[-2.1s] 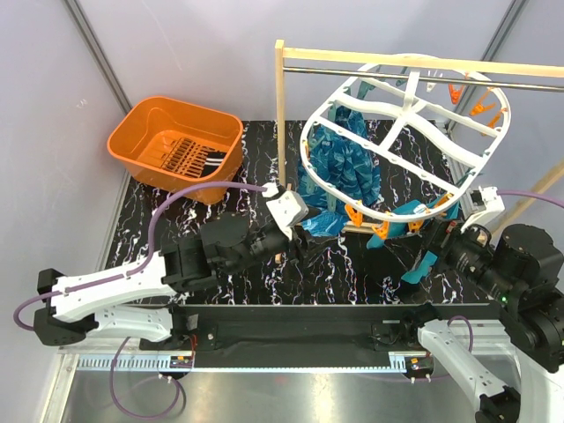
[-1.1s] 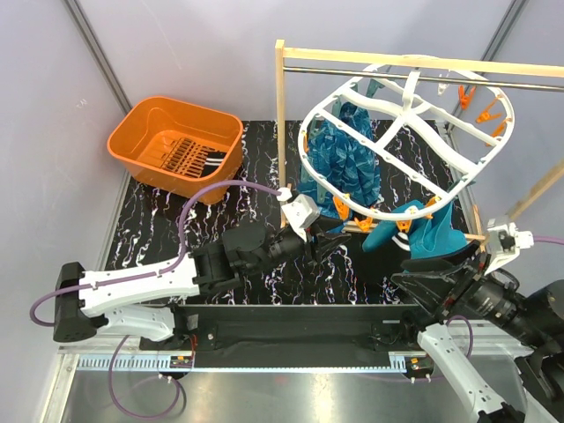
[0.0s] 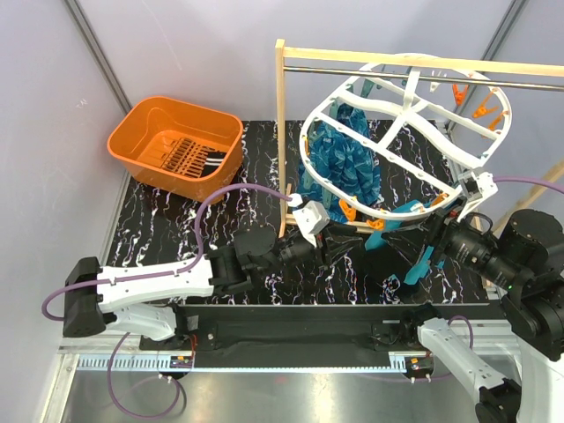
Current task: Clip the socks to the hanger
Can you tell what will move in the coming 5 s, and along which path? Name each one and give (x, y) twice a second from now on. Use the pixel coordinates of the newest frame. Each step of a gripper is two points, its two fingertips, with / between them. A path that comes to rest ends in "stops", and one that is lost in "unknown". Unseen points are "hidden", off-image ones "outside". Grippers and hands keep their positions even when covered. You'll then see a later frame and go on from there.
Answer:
white round clip hanger: (406, 135) (405, 131) (407, 131) (407, 131) (402, 129) (395, 126) (375, 127) (378, 123) (383, 118) stops
robot's left gripper: (357, 230)/(362, 239) (360, 241)/(373, 263) (356, 217)/(379, 241) (370, 212)/(382, 224) (379, 212)/(384, 217) (381, 220)/(385, 225) (383, 222)/(387, 227) (381, 221)/(386, 226) (367, 226)/(382, 247) (370, 220)/(386, 242) (375, 218)/(378, 222)
robot's right gripper: (385, 232)/(401, 224) (379, 230)/(396, 222) (379, 228)/(396, 221) (379, 229)/(394, 222) (377, 224)/(392, 218) (377, 220)/(392, 215) (374, 219)/(388, 214) (375, 216)/(383, 213) (375, 211)/(381, 209) (377, 208)/(381, 207) (383, 207)/(386, 206)

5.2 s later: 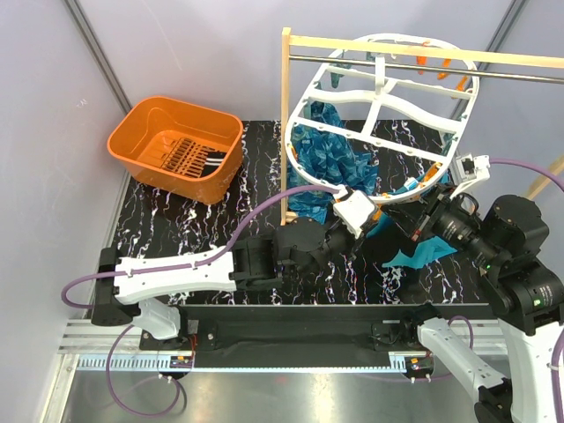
white round clip hanger: (382, 117) (380, 118) (377, 121) (377, 120) (377, 116) (377, 117) (377, 120) (374, 124) (374, 130) (377, 128) (378, 121)
robot's left gripper: (374, 218)/(377, 221) (377, 221)/(380, 224) (381, 223)/(384, 227) (381, 223)/(384, 227) (356, 219)/(375, 243) (269, 183)/(292, 193) (220, 164)/(243, 162) (220, 158)/(241, 154) (204, 149)/(225, 141) (190, 135)/(211, 123) (165, 144)/(181, 130)
robot's right gripper: (383, 206)/(385, 205) (376, 207)/(387, 204) (372, 213)/(385, 209) (372, 212)/(383, 208) (381, 207)/(381, 207) (382, 211)/(382, 211) (384, 216)/(384, 216) (388, 223)/(388, 223) (390, 228)/(390, 228) (398, 241)/(398, 241) (391, 225)/(391, 225)

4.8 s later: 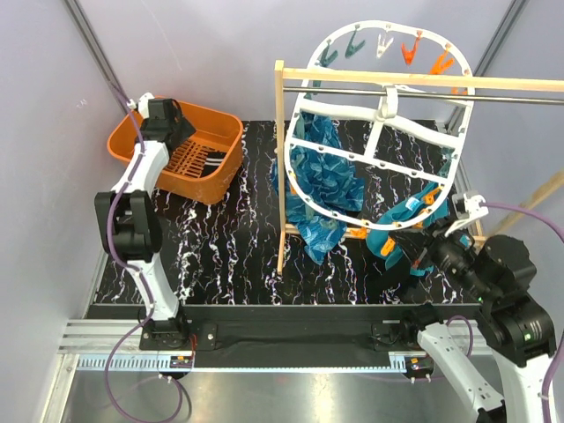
black sock with white stripes: (210, 167) (210, 167) (209, 170) (207, 173) (207, 174) (207, 174) (208, 172) (205, 164) (202, 153) (203, 134) (206, 128)
white round clip hanger: (379, 125) (376, 111) stops
robot's left gripper: (171, 144)/(188, 130) (160, 144)/(175, 130) (162, 188)/(175, 175) (177, 167)/(177, 167) (171, 134)/(174, 129) (191, 171)/(206, 154) (205, 185)/(215, 172) (210, 162)/(210, 162) (200, 126)/(200, 126) (195, 106)/(195, 106) (199, 122)/(199, 121)
robot's right gripper: (394, 230)/(394, 230) (387, 215)/(387, 215) (386, 211)/(386, 211) (388, 214)/(388, 214) stops

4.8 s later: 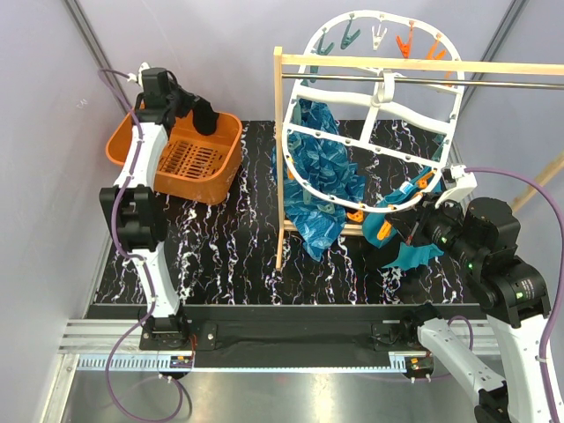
black sock with white stripes: (204, 116) (208, 153) (209, 161) (210, 161) (211, 160) (211, 160) (207, 127) (215, 117) (242, 143) (273, 213) (312, 244)
robot's left gripper: (196, 99)/(196, 98) (196, 151)/(203, 144) (190, 133)/(202, 121) (199, 150)/(209, 142) (205, 150)/(211, 146) (208, 146)/(208, 146) (197, 105)/(197, 105) (206, 95)/(206, 95) (242, 124)/(242, 124) (250, 210)/(250, 210) (307, 228)/(307, 229)
robot's right gripper: (390, 215)/(390, 215) (390, 215)/(390, 215) (388, 215)/(388, 215) (388, 215)/(388, 215) (388, 214)/(388, 214) (388, 214)/(388, 214) (389, 213)/(389, 213) (389, 214)/(389, 214) (384, 210)/(384, 210) (385, 213)/(385, 213) (381, 208)/(381, 208)

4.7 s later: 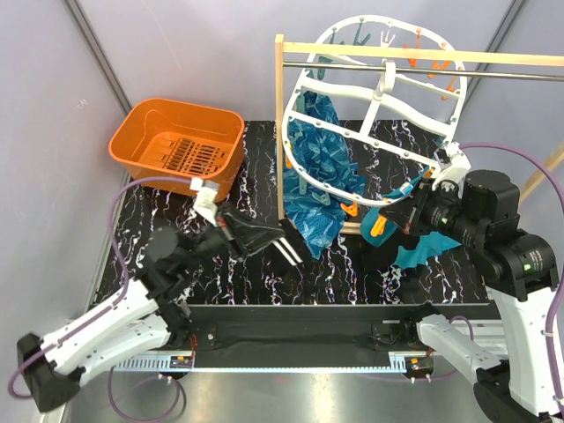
black sock with white stripes: (288, 246) (329, 243) (341, 239) (347, 236) (345, 238) (347, 238) (349, 237) (352, 236) (358, 239) (369, 248) (377, 259)
white round clip hanger: (375, 110) (374, 113) (375, 115) (375, 115) (375, 115) (375, 115) (375, 115) (375, 115) (379, 118) (385, 124) (384, 132)
robot's left gripper: (284, 229)/(284, 229) (326, 225)/(327, 225) (340, 217)/(340, 217) (346, 215)/(347, 215) (344, 218)/(344, 218) (346, 220)/(347, 220) (350, 217)/(350, 217) (352, 215)/(352, 215) (353, 215)/(353, 215) (344, 210)/(352, 224) (327, 210)/(333, 229)
robot's right gripper: (384, 210)/(384, 210) (380, 209)/(380, 209) (379, 211)/(379, 211) (379, 211)/(379, 211) (379, 211)/(379, 211) (379, 210)/(379, 210) (378, 211)/(378, 211) (377, 210)/(377, 210) (367, 216)/(379, 214) (373, 230)/(395, 225) (380, 251)/(404, 240)

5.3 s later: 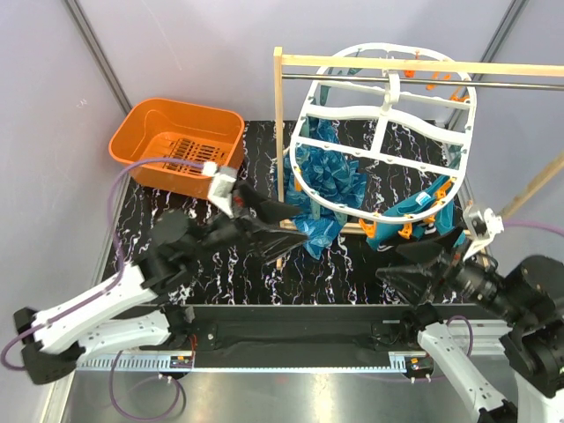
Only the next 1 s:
black sock with white stripes: (379, 260) (375, 255) (372, 248)
robot's left gripper: (300, 210)/(308, 234) (256, 237)/(271, 254) (252, 260)/(265, 268)
robot's right gripper: (380, 269)/(398, 247) (353, 288)/(359, 271) (337, 270)/(345, 269)

